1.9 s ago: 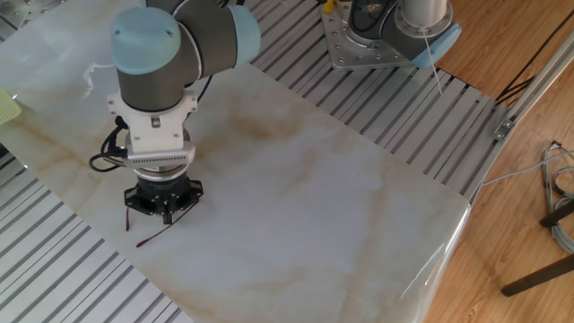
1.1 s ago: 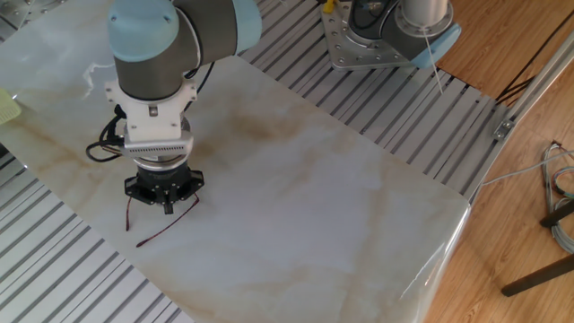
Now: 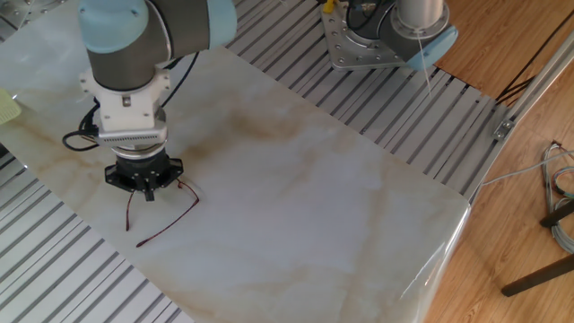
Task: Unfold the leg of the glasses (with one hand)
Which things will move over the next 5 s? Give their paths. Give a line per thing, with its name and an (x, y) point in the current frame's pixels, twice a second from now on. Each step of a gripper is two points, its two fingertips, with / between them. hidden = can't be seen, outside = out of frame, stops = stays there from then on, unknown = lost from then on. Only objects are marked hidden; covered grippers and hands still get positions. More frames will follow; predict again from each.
red-framed glasses: (162, 203) (162, 203) (162, 203) (162, 203) (162, 203) (149, 195) (147, 194) stops
gripper: (151, 197)/(150, 197) (141, 193)/(140, 193) (138, 193)/(137, 193) (141, 195)/(141, 195) (142, 200)/(141, 200) (133, 190)/(132, 190) (133, 187)/(132, 187) (137, 187)/(136, 187) (136, 186)/(135, 186) (131, 181)/(130, 181) (134, 178)/(134, 178)

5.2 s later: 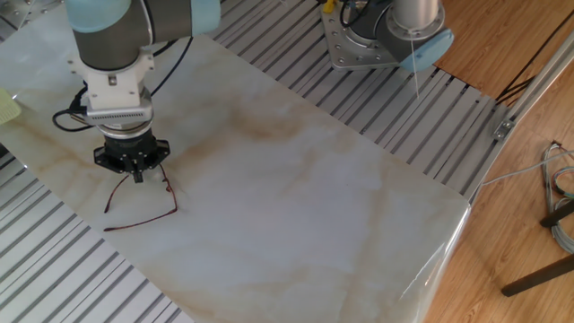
red-framed glasses: (143, 192) (143, 192) (143, 191) (144, 187) (147, 182) (150, 180) (151, 180) (158, 179) (161, 179) stops
gripper: (139, 179)/(138, 179) (149, 181)/(149, 181) (159, 184)/(158, 184) (166, 185)/(165, 185) (171, 184)/(170, 184) (174, 181)/(174, 181) (176, 180)/(175, 180) (176, 179)/(176, 179) (176, 178)/(175, 178) (173, 175)/(173, 175) (171, 168)/(171, 168)

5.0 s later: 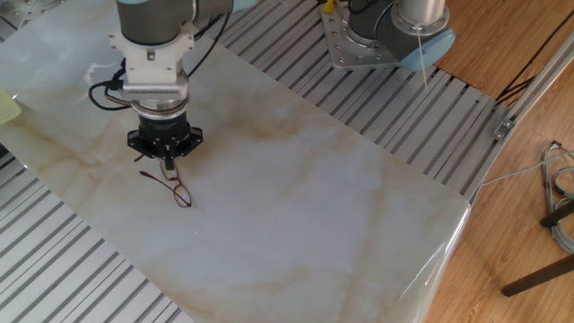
gripper: (170, 167)/(169, 167) (166, 162)/(165, 162) (169, 163)/(168, 163) (161, 165)/(160, 165) (156, 169)/(155, 170) (150, 171)/(149, 171) (145, 167)/(145, 168) (148, 162)/(147, 162) (151, 160)/(150, 160) (151, 152)/(150, 153) (151, 149)/(150, 149)

